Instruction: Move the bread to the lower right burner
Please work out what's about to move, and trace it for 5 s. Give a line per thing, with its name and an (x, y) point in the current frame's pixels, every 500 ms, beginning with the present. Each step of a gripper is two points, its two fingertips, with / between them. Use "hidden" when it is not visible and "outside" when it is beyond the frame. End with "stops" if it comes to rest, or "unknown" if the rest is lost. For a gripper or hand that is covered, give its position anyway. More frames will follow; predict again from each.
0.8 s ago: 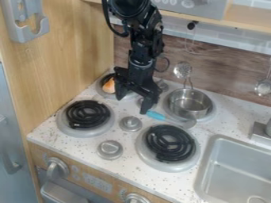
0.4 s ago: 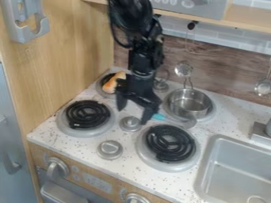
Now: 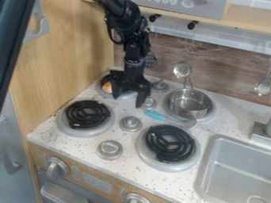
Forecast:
toy bread loaf: (114, 82) (114, 82) (114, 82) (114, 82) (113, 81) (114, 83) (116, 80) (125, 82) (146, 104) (166, 128) (171, 139)
black robot gripper: (116, 98)/(138, 107) (105, 92)/(127, 98) (97, 87)/(119, 91) (96, 83)/(116, 88) (98, 88)/(118, 91) (101, 91)/(117, 94) (103, 89)/(118, 92) (108, 91)/(124, 95) (128, 111)/(144, 117) (147, 133)/(163, 142) (151, 148)/(166, 157)

